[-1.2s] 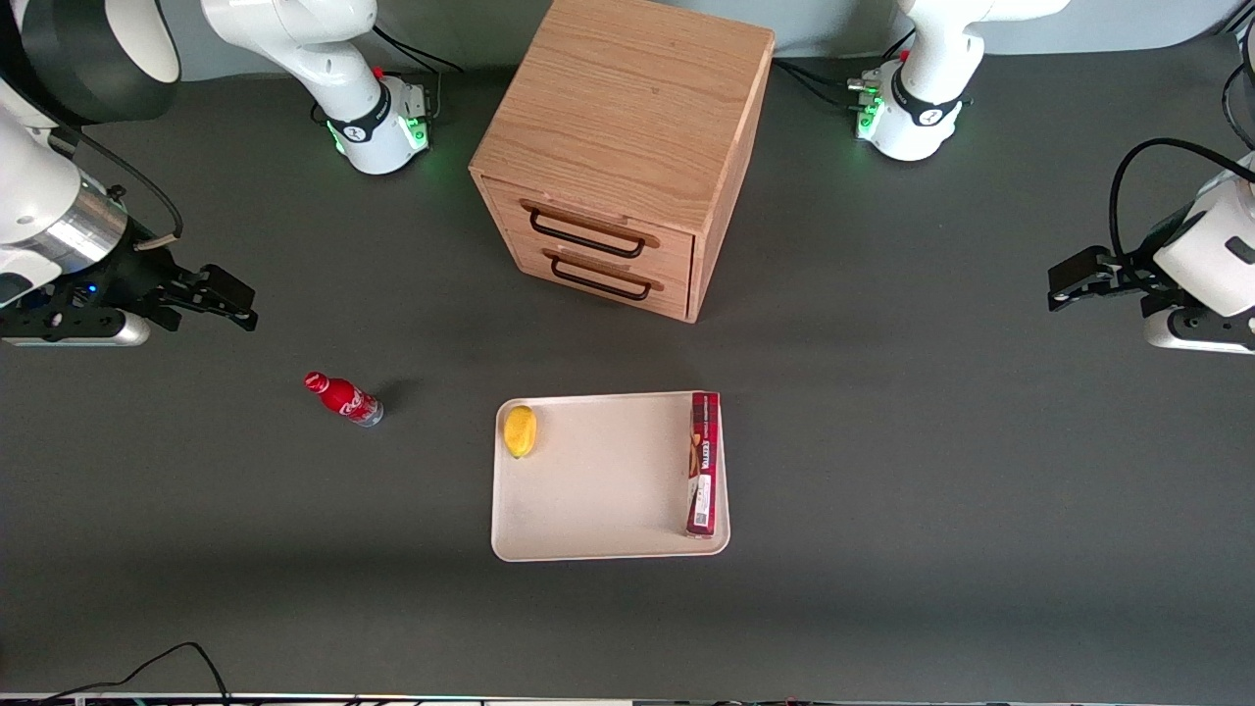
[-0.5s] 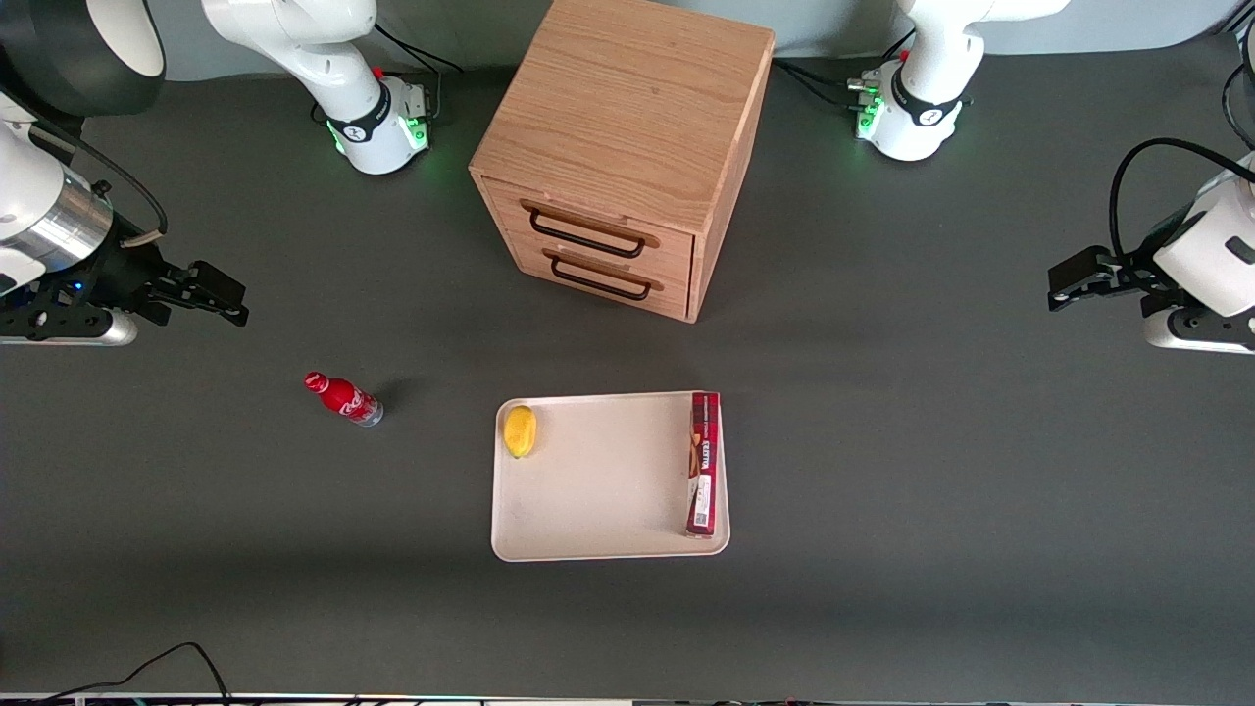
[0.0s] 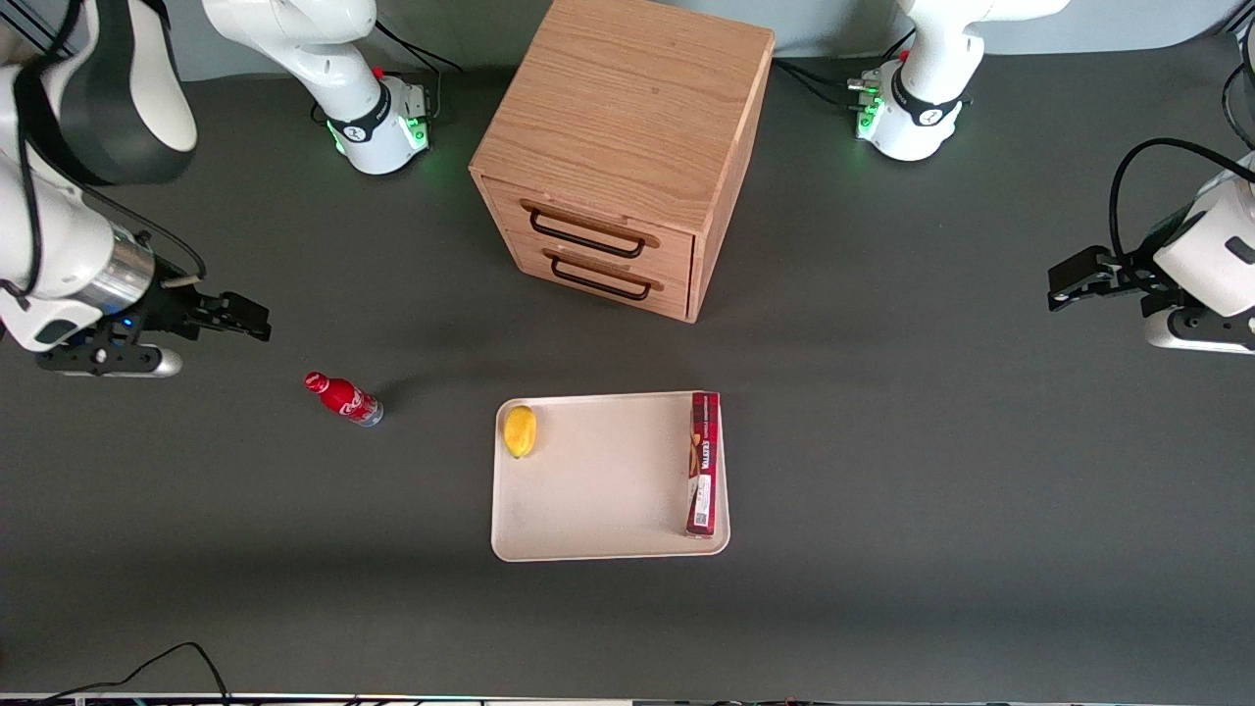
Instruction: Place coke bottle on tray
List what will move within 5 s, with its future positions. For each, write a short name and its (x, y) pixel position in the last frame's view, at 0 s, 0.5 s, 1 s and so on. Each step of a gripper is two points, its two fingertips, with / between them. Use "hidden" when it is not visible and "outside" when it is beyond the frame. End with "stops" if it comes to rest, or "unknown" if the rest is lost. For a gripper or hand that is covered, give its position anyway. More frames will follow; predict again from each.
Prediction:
red coke bottle: (345, 400) (345, 400) (345, 400) (345, 400) (345, 400) (335, 395) (322, 389) (282, 365) (266, 354) (375, 404) (458, 463)
gripper: (202, 335)/(267, 336) (239, 373)/(299, 374) (269, 388)/(324, 389) (286, 387)/(341, 387) (299, 384)/(338, 384) (311, 385)/(329, 385) (286, 375)/(305, 375) (213, 336)/(235, 337) (207, 341)/(230, 344) (333, 389)/(356, 394) (426, 452)/(447, 459)

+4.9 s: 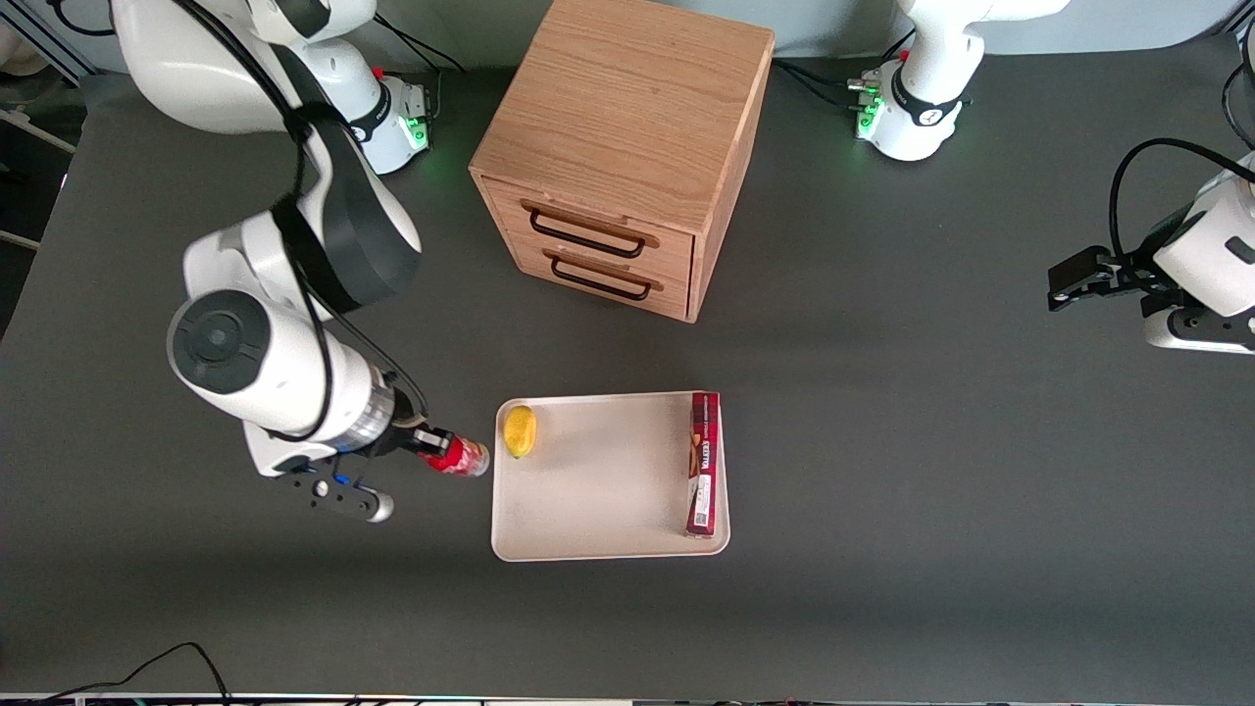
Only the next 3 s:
red coke bottle: (455, 457) (487, 514) (509, 517) (521, 525) stops
gripper: (419, 444)/(440, 450) (458, 497)/(478, 505) (481, 501)/(500, 508) (495, 510)/(513, 517) (476, 504)/(524, 525) (423, 474)/(482, 498) (259, 368)/(327, 379)

